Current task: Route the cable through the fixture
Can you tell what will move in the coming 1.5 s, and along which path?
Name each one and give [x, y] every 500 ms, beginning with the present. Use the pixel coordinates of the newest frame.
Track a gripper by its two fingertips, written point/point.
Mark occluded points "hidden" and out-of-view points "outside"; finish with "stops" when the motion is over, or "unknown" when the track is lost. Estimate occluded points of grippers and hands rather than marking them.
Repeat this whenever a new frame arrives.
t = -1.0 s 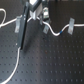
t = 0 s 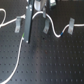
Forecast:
white cable with colored bands: [38, 13] [39, 13] [38, 15] [38, 17]
robot gripper: [45, 18]/[45, 15] [45, 18]/[46, 15] [44, 20]/[45, 17] [43, 21]/[44, 19]

